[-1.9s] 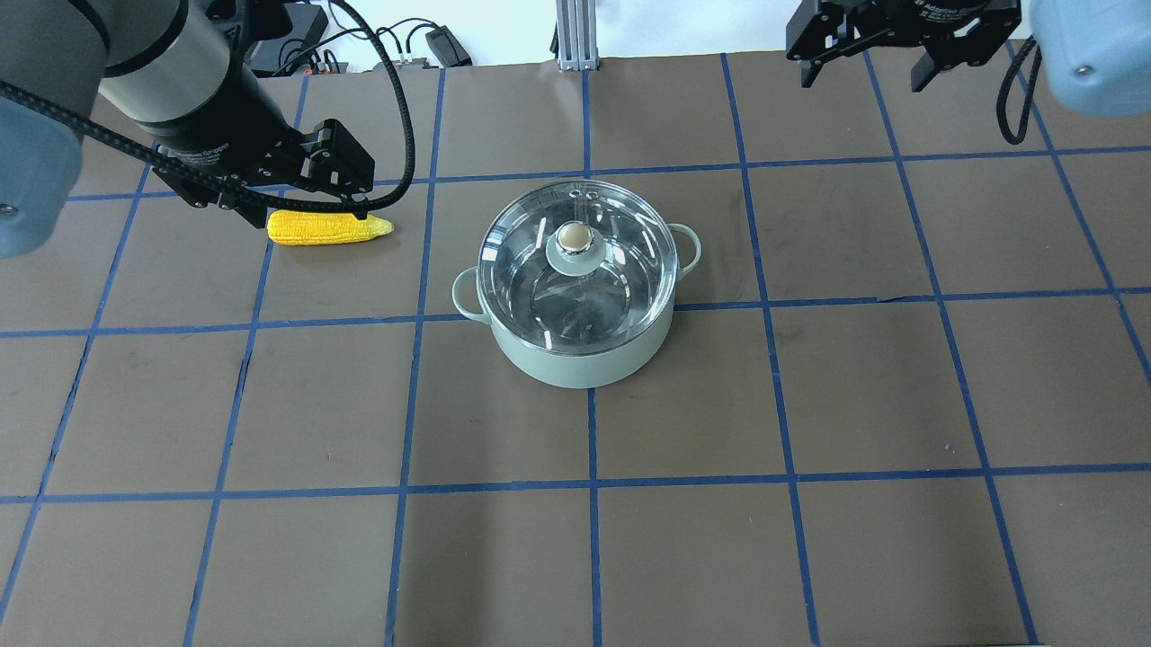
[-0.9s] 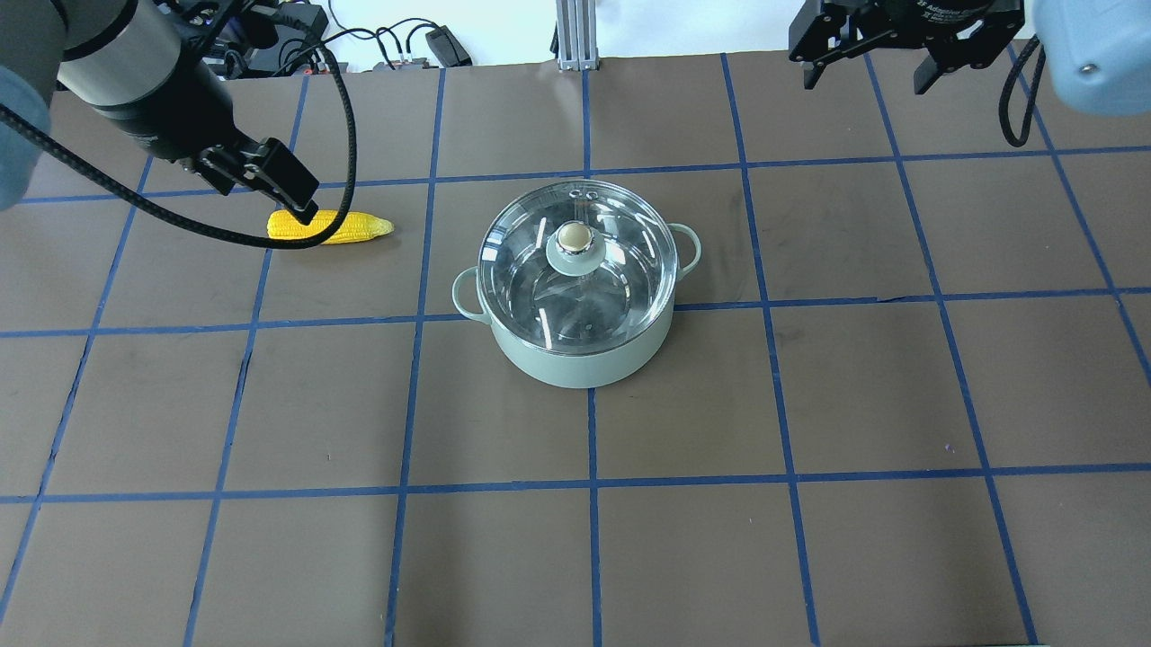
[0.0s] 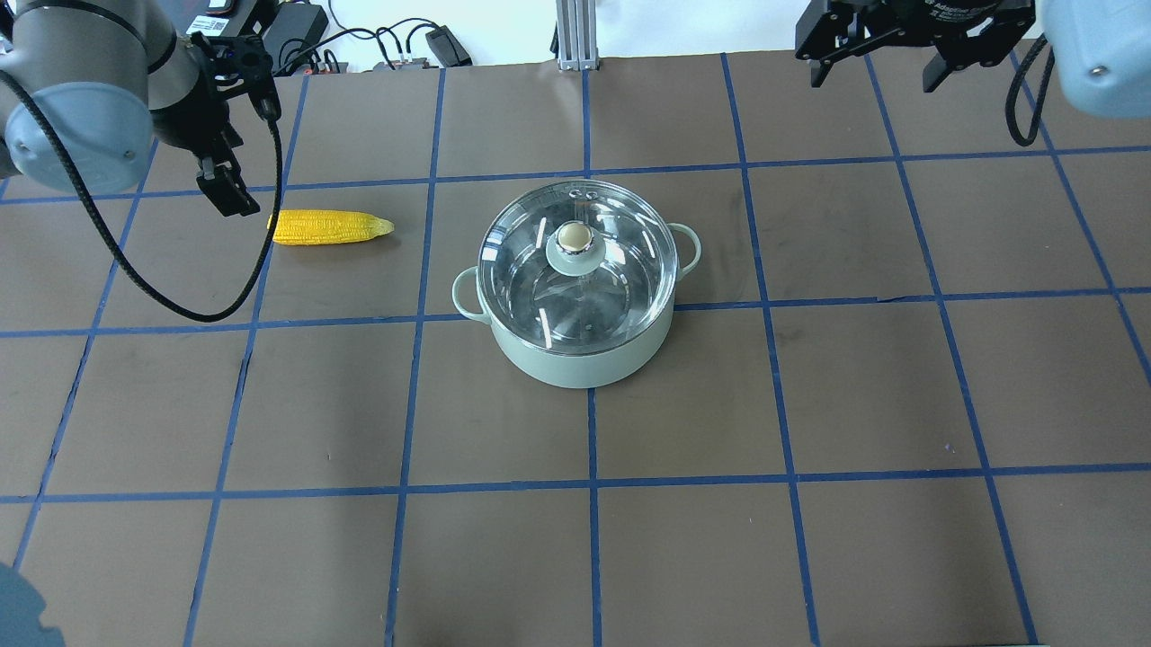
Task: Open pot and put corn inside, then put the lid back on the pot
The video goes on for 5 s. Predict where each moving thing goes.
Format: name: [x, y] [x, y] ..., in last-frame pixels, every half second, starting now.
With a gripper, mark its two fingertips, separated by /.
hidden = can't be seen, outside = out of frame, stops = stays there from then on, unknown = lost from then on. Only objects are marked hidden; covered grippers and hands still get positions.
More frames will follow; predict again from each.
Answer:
yellow corn cob: [329, 226] [329, 226] [329, 226] [329, 226] [329, 226] [329, 226] [326, 226] [309, 213] [288, 173] [286, 142] [317, 133]
robot's left gripper: [237, 149]/[253, 210] [283, 153]/[287, 211] [310, 171]/[307, 226] [321, 185]/[315, 237] [326, 193]/[319, 244] [328, 201]/[320, 252] [330, 209]/[322, 250] [303, 207]/[298, 231] [267, 161]/[264, 182] [275, 128]/[272, 151] [317, 120]/[313, 144]
robot's right gripper: [819, 78]/[921, 84] [818, 80]/[921, 85] [819, 81]/[922, 86] [816, 83]/[918, 87] [808, 87]/[909, 91] [747, 88]/[837, 88] [619, 96]/[698, 105] [550, 140]/[622, 149] [537, 194]/[610, 197] [542, 214]/[615, 216] [546, 229]/[619, 228]

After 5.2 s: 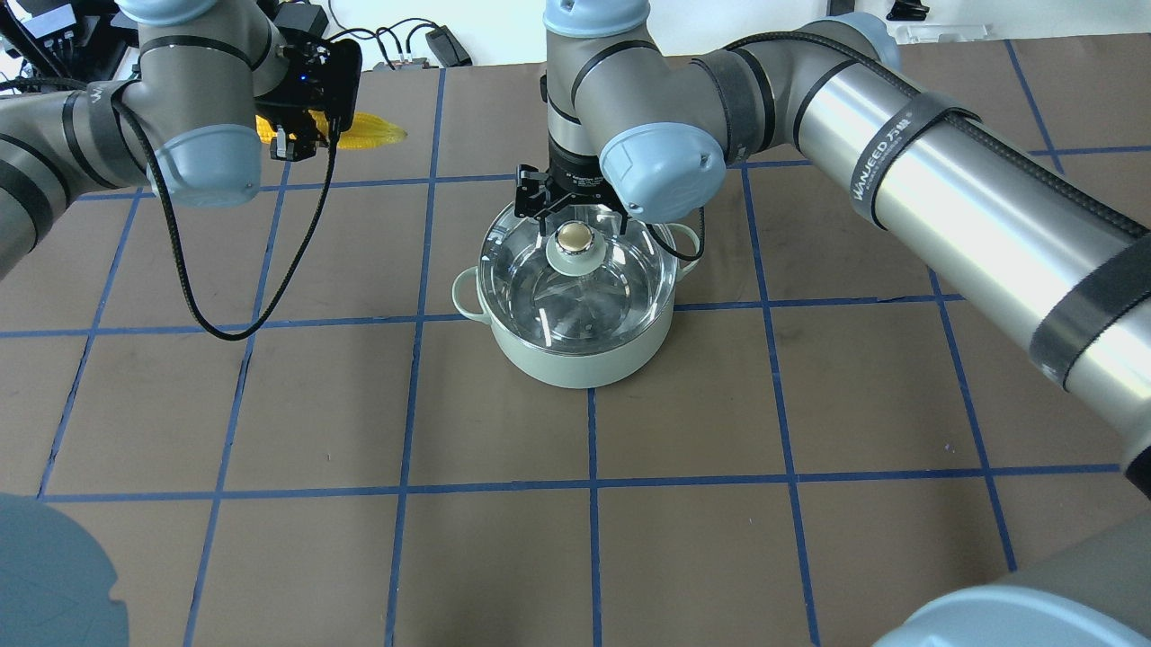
yellow corn cob: [331, 129] [345, 129] [347, 131] [351, 131] [361, 131] [409, 135] [493, 155] [568, 196] [583, 228] [573, 261] [579, 269]
glass pot lid with knob: [577, 264] [577, 264] [577, 264] [579, 264] [585, 255] [638, 223] [765, 189] [894, 180] [948, 177] [971, 178] [970, 178]
robot's left gripper: [327, 119]/[323, 143] [341, 119]/[337, 143] [343, 121]/[339, 144] [346, 121]/[342, 145] [354, 121]/[350, 145] [403, 123]/[399, 147] [478, 143]/[478, 168] [554, 191]/[556, 215] [564, 217]/[566, 240] [558, 191]/[566, 256] [544, 163]/[555, 232]
robot's right gripper: [547, 231]/[619, 230] [548, 234]/[618, 234] [547, 238]/[611, 239] [558, 241]/[597, 242] [560, 229]/[600, 230] [607, 190]/[650, 193] [744, 154]/[790, 156] [877, 145]/[924, 143] [932, 141]/[980, 138] [955, 142]/[1003, 141] [954, 142]/[1001, 140]

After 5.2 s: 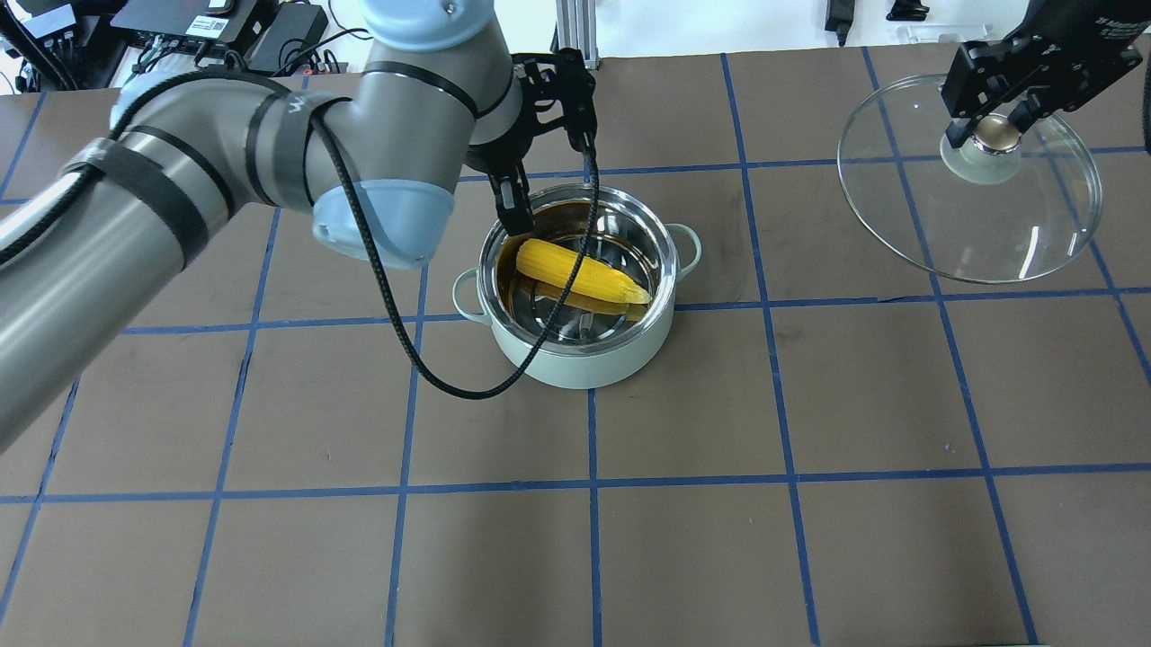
glass pot lid with knob: [969, 178] [969, 178] [973, 179] [969, 180] [938, 179] [787, 174] [650, 187] [570, 212] [560, 236] [569, 249] [571, 254]
robot's left gripper: [505, 148]/[522, 218] [417, 127]/[462, 186] [375, 154]/[448, 181] [295, 187]/[378, 191] [254, 197]/[342, 194] [252, 196]/[342, 193] [253, 199]/[343, 196] [257, 201]/[347, 198] stops
robot's right gripper: [954, 142]/[1001, 140] [954, 142]/[1001, 140] [954, 142]/[1001, 140] [959, 143]/[1007, 141] [930, 142]/[978, 141] [778, 140]/[823, 141] [629, 150]/[671, 158] [549, 176]/[590, 187] [544, 203]/[583, 212] [556, 216]/[595, 224] [556, 218]/[595, 227]

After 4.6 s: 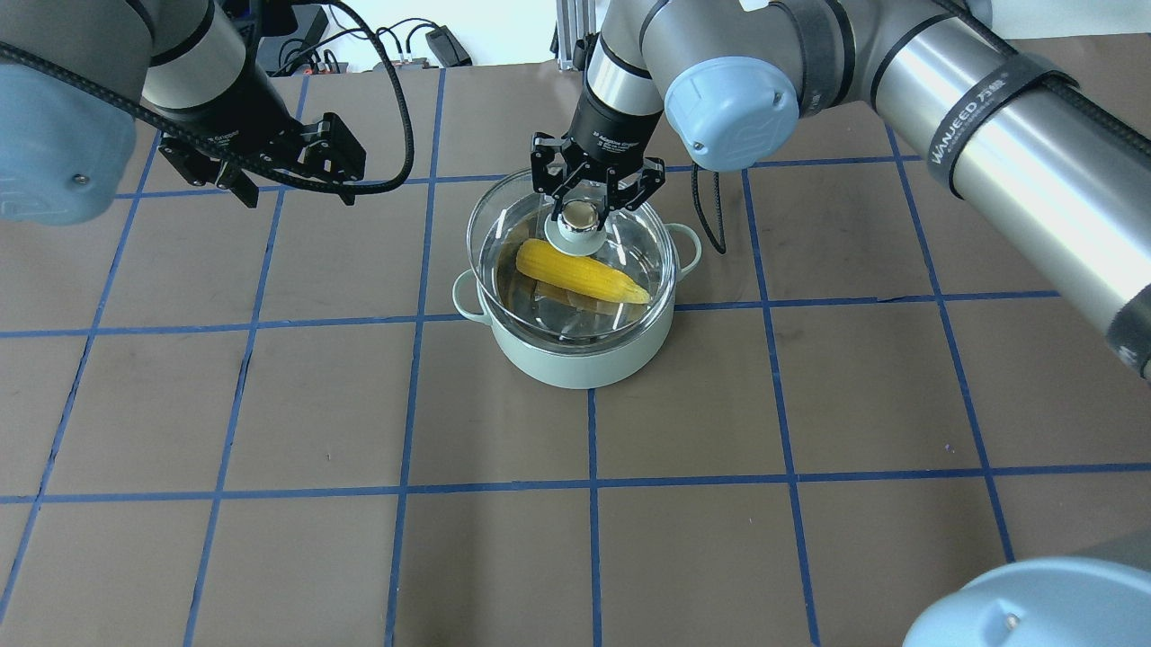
robot's right gripper: [556, 216]/[595, 225] [557, 219]/[595, 227] [559, 226]/[598, 234] [561, 233]/[599, 240] [562, 233]/[601, 241] [559, 230]/[612, 240] [555, 218]/[626, 232] [647, 187]/[727, 197] [789, 173]/[888, 171] [794, 168]/[900, 166] [791, 160]/[897, 158]

